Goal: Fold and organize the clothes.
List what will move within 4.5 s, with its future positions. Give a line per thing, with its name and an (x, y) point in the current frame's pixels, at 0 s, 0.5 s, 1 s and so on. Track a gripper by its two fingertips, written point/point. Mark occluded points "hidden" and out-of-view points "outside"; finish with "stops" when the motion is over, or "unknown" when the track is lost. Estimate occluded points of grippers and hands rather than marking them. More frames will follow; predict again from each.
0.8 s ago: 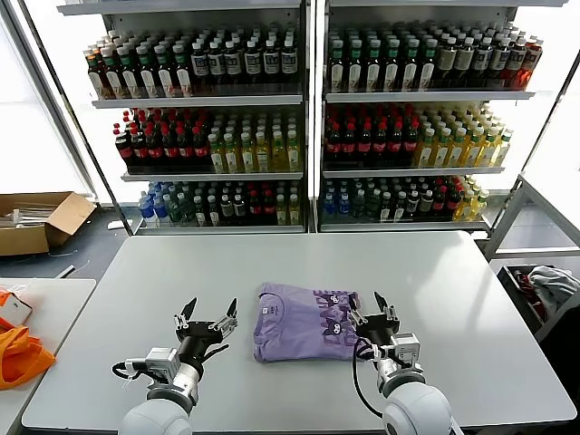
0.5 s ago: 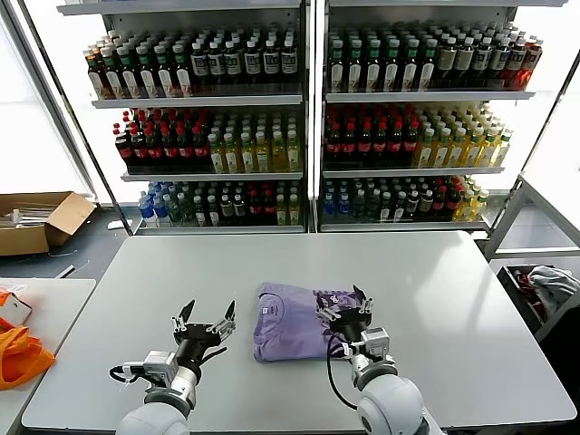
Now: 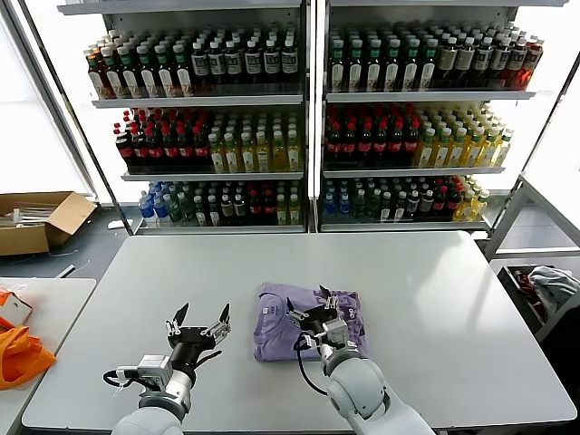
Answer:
robot's left gripper: (187, 305)/(226, 305) (188, 306)/(226, 306) (188, 308)/(227, 308) (195, 315)/(233, 315) (198, 320)/(236, 320) (199, 320)/(237, 320) (189, 307)/(229, 307) (185, 303)/(226, 304) (187, 300)/(228, 301) (187, 298)/(228, 300)
robot's right gripper: (321, 288)/(289, 299) (319, 295)/(289, 306) (322, 295)/(291, 306) (351, 295)/(317, 299) (357, 315)/(324, 314) (361, 318)/(328, 315) (406, 295)/(368, 297) (422, 296)/(382, 299) stops

